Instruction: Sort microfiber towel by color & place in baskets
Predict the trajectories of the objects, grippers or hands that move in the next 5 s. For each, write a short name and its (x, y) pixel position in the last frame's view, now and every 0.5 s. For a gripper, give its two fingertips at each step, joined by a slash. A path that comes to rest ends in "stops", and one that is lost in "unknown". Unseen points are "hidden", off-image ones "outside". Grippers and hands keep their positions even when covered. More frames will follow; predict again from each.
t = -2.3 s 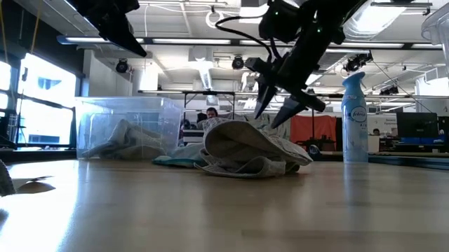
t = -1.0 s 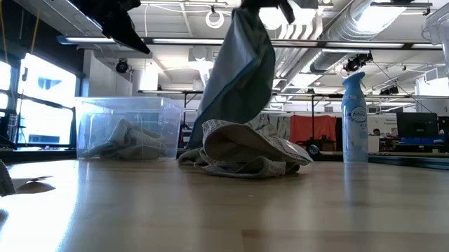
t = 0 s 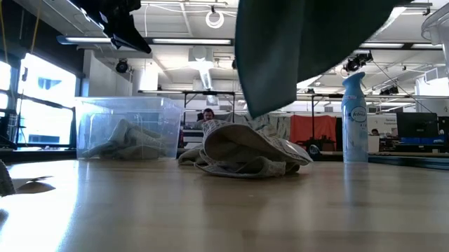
teal microfiber towel: (302, 31) (392, 74) hidden hidden hidden hidden hidden hidden hidden hidden hidden

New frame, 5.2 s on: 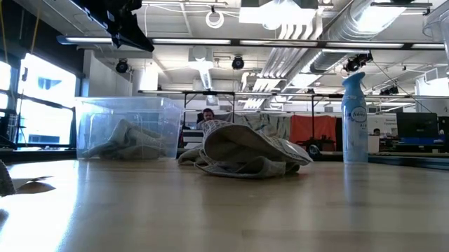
gray microfiber towel: (214, 155) (214, 155) (214, 155) (214, 155) (214, 155) (214, 155) (214, 155) (210, 132) (203, 92) (182, 55) (156, 48)
robot's left gripper: (154, 50)/(154, 50) (152, 52)/(153, 49) (153, 53)/(154, 49) (185, 60)/(188, 56) (222, 95)/(228, 93) (231, 130)/(236, 130) (224, 153)/(228, 154) (229, 127)/(229, 127) (216, 46)/(216, 46) outside outside
robot's right gripper: outside (297, 23)/(297, 24) (279, 62)/(279, 62) (307, 71)/(307, 71) (325, 63)/(325, 63) (330, 62)/(330, 62) (333, 64)/(333, 64) (332, 65)/(332, 65) (330, 64)/(330, 64) stops

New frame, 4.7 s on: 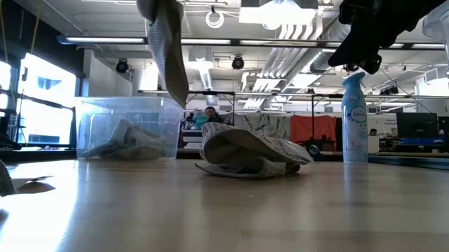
gray microfiber towel: (166, 41) (150, 59) (140, 89) (142, 118) (142, 129) (141, 135) stops
robot's left gripper: outside outside (145, 43)/(145, 43) (130, 85)/(130, 85) (134, 110)/(134, 110) (137, 134)/(137, 134) (136, 139)/(141, 140) (138, 111)/(149, 109) (142, 77)/(152, 73) (156, 50)/(158, 48) (149, 31)/(149, 31)
robot's right gripper: (329, 64)/(329, 64) (329, 64)/(329, 64) (328, 63)/(328, 63) (328, 61)/(328, 61) (328, 61)/(328, 62) (327, 61)/(327, 61) (327, 61)/(327, 61) (327, 61)/(327, 61) (327, 61)/(327, 61) (318, 56)/(318, 56) (268, 58)/(271, 66)

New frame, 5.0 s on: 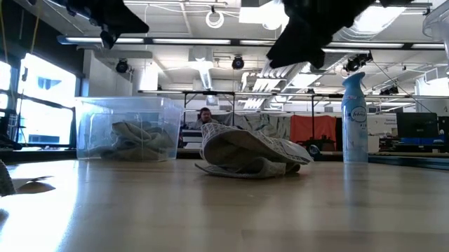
gray microfiber towel with tag: (250, 152) (251, 155) (249, 150) (231, 115) (212, 80) (199, 62) (190, 54) (181, 46) (149, 68) (132, 93) (127, 114)
robot's left gripper: (149, 31)/(149, 31) (130, 8)/(130, 8) (120, 9)/(120, 9) (130, 23)/(128, 15) outside outside (209, 29)/(211, 24) (192, 18)/(192, 18) (162, 38)/(162, 38) (145, 76)/(145, 76) (143, 107)/(143, 107)
robot's right gripper: (268, 58)/(271, 66) (245, 110)/(249, 113) (244, 164)/(249, 164) (251, 116)/(251, 117) (227, 15)/(227, 15) outside outside (229, 17)/(236, 23) (233, 41)/(241, 47) (224, 49)/(233, 56) (222, 47)/(231, 55)

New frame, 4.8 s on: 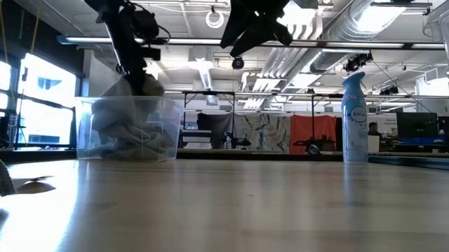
gray microfiber towel with tag: (128, 109) (126, 122) (130, 118) (127, 124) (128, 125) (130, 123) stops
gray microfiber towel: (4, 179) (4, 179) (4, 179) (4, 179) (4, 179) (4, 179) (4, 179) (4, 179) (4, 179) (4, 179) (10, 145)
robot's left gripper: (143, 95)/(144, 95) (137, 121)/(139, 121) (142, 92)/(149, 90) (123, 114)/(133, 114) (120, 129)/(130, 129) (123, 88)/(132, 85) (125, 54)/(134, 47) (106, 47)/(109, 34) (19, 68)/(3, 51) outside outside
robot's right gripper: (222, 48)/(231, 55) (222, 47)/(231, 55) (225, 50)/(234, 57) (226, 50)/(234, 58) (226, 51)/(234, 58) (240, 63)/(246, 67) (248, 75)/(252, 77) (238, 93)/(243, 97) (224, 60)/(234, 72) (228, 46)/(240, 61) (228, 42)/(241, 57)

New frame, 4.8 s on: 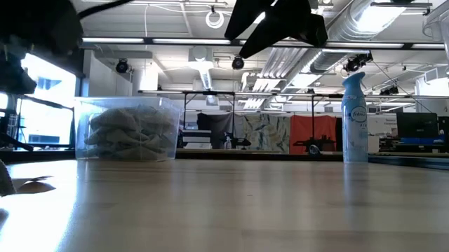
gray microfiber towel: (4, 179) (18, 93) (35, 29) (66, 33) (97, 36) (125, 39) (147, 43) (142, 70) (136, 79) (131, 88) (133, 97)
robot's left gripper: outside outside outside outside outside outside outside (145, 33)/(145, 33) (128, 81)/(128, 81) (138, 71)/(138, 71) (136, 83)/(136, 83)
robot's right gripper: (229, 41)/(241, 56) (228, 42)/(241, 57) (228, 43)/(241, 57) (237, 55)/(249, 65) (244, 91)/(245, 92) (233, 102)/(233, 102) (227, 107)/(227, 107) (233, 114)/(233, 114) (227, 111)/(227, 111) (223, 109)/(223, 109) (221, 108)/(221, 108)

